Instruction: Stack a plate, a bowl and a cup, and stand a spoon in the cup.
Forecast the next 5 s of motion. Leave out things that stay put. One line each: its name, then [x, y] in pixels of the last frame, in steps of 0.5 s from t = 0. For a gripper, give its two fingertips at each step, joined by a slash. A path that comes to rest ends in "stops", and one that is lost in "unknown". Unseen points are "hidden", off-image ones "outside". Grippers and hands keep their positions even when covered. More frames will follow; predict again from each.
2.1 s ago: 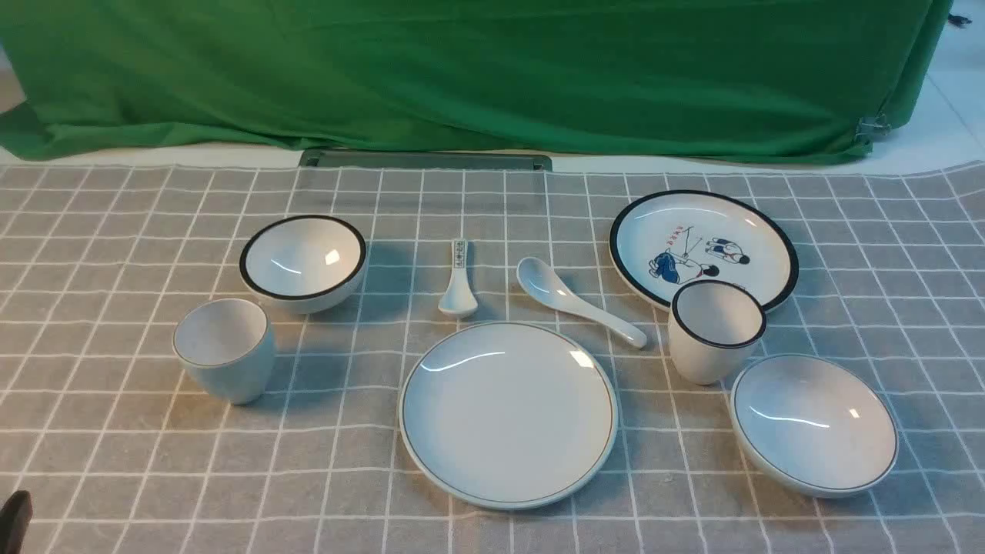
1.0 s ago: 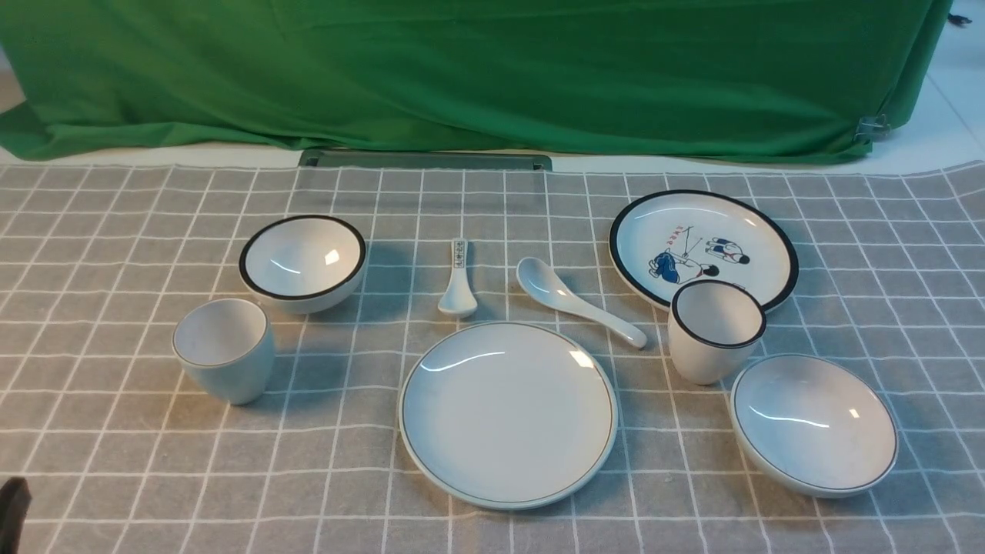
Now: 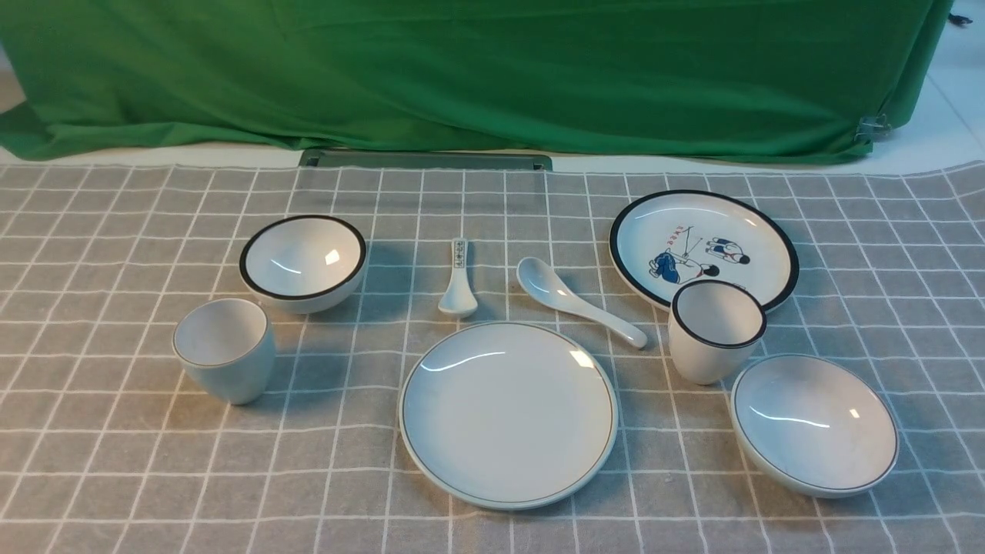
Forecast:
robot's left gripper: outside outside outside [97, 193]/[98, 194] [76, 201]/[78, 202] [180, 475]/[182, 476] [214, 440]/[215, 440] [224, 446]/[226, 446] [270, 427]/[271, 427] [248, 416]/[249, 417] [232, 419]/[233, 420]
robot's right gripper: outside outside outside outside outside outside outside outside [865, 481]/[880, 472] [735, 479]/[776, 454] [738, 475]/[745, 469]

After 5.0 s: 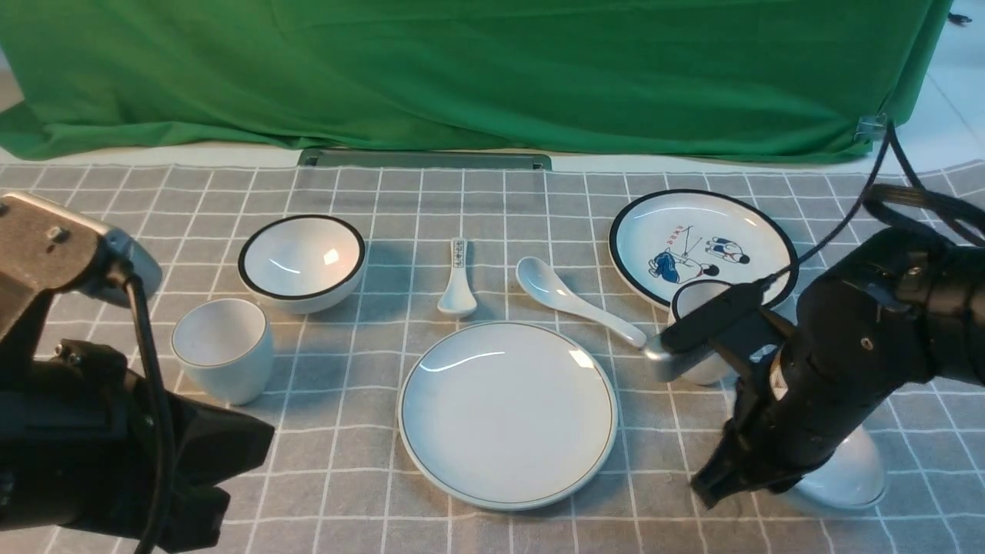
white bowl with thin rim: [805, 440] [548, 380] [511, 379] [501, 393] [500, 392] [500, 392] [500, 392] [499, 391] [495, 387] stops
white cup with thin rim: [225, 351] [225, 351] [225, 351] [225, 351] [225, 351] [222, 353] [295, 332] [430, 311] [481, 345] [493, 349] [496, 345]
robot's left gripper: [232, 419]/[233, 420] [221, 420]/[222, 421] [215, 420]/[216, 421] [212, 417]/[213, 418] [233, 317]/[242, 324] [218, 306]/[261, 341] [275, 354]/[277, 356] [512, 334]/[514, 337] [518, 365]/[520, 368] [515, 352]/[529, 373] [494, 208]/[512, 225]
robot's right gripper: [738, 475]/[745, 469] [483, 415]/[490, 406] [452, 430]/[463, 416] [455, 380]/[481, 354] [688, 451]/[692, 447] [760, 521]/[765, 515] [785, 533]/[792, 526] [956, 512]/[964, 506] [971, 514]/[979, 508] [945, 512]/[983, 484] [823, 391]/[856, 362]

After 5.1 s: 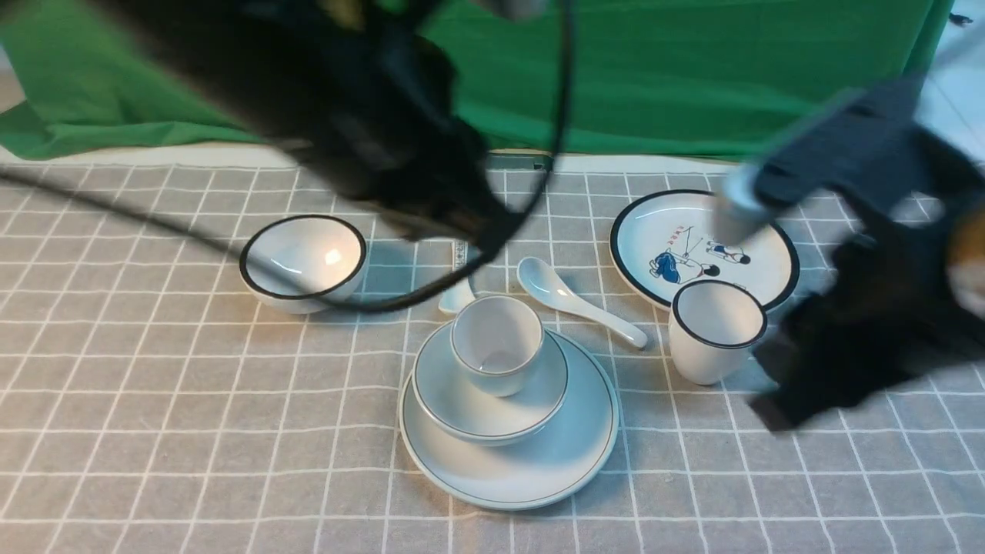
plain white spoon: [576, 302] [576, 302] [576, 302] [577, 302] [579, 303] [575, 291] [559, 300] [534, 323] [585, 348] hidden hidden
robot's left gripper: [456, 182]/[461, 187] [233, 366]/[234, 366] [226, 372]/[227, 373] [227, 367]/[228, 369] [227, 364]/[229, 366] [190, 395]/[191, 397] [188, 401]/[189, 403] [188, 393]/[189, 395] [190, 388]/[191, 390] [192, 383]/[193, 385] [204, 341]/[206, 342]
robot's right gripper: [760, 346]/[789, 318] [625, 307]/[650, 278] [597, 318]/[620, 292] [594, 344]/[616, 318] [603, 333]/[612, 322] [635, 272]/[647, 251] [559, 373]/[576, 355] [552, 381]/[573, 370] [627, 393]/[643, 373] [731, 270]/[732, 244] [692, 241]/[686, 214]

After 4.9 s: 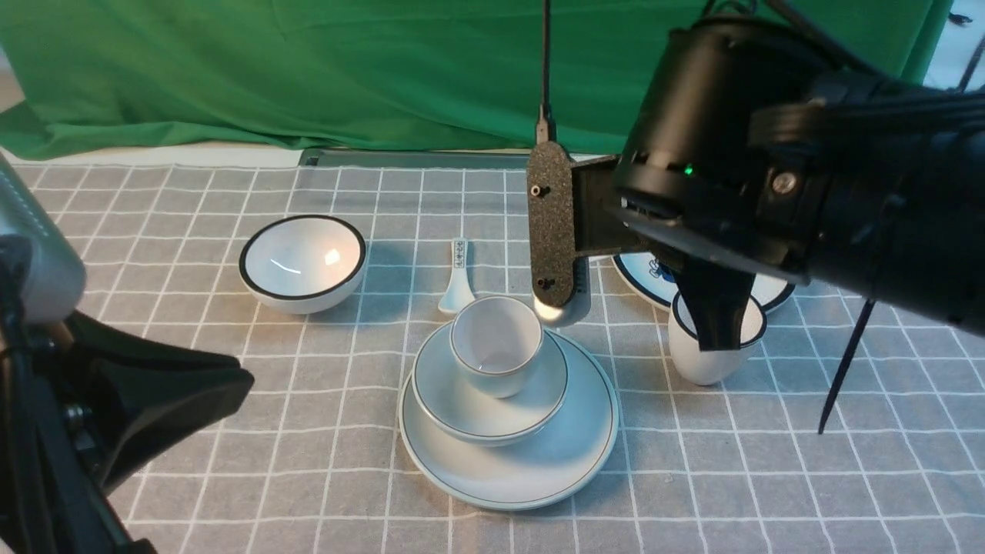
plain white spoon: hidden hidden [582, 265] [556, 297] hidden [525, 340] stops
robot's right gripper: [696, 239]/[693, 211] [643, 277]/[631, 254] [615, 257]/[598, 238] [601, 270]/[585, 251] [591, 293]/[573, 269] [591, 294]/[565, 234] [720, 202]/[725, 197] [926, 152]/[929, 149] outside outside outside

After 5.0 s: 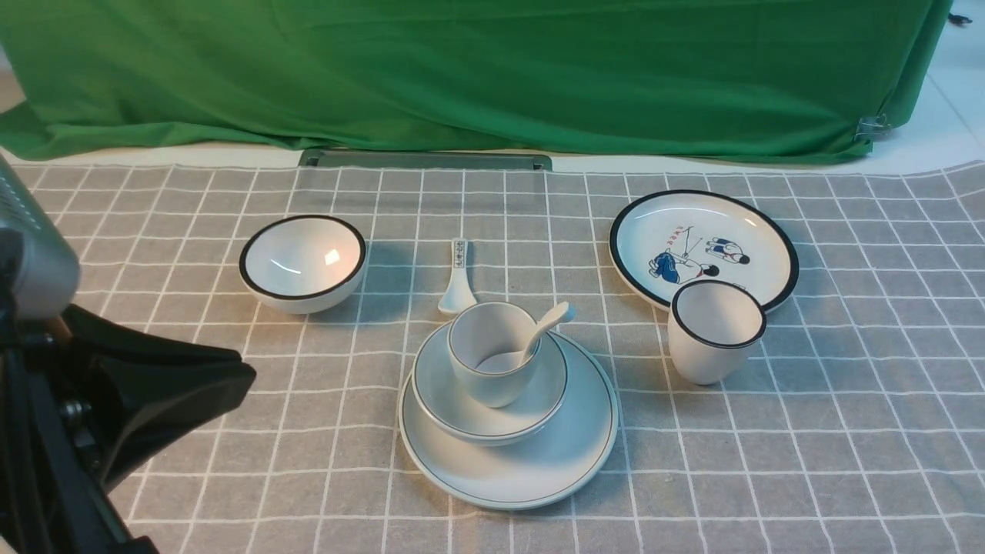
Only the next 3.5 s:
robot's left gripper: [204, 339]/[205, 341] [204, 339]/[205, 341] [206, 335]/[207, 337] outside [16, 503]/[18, 503] stops

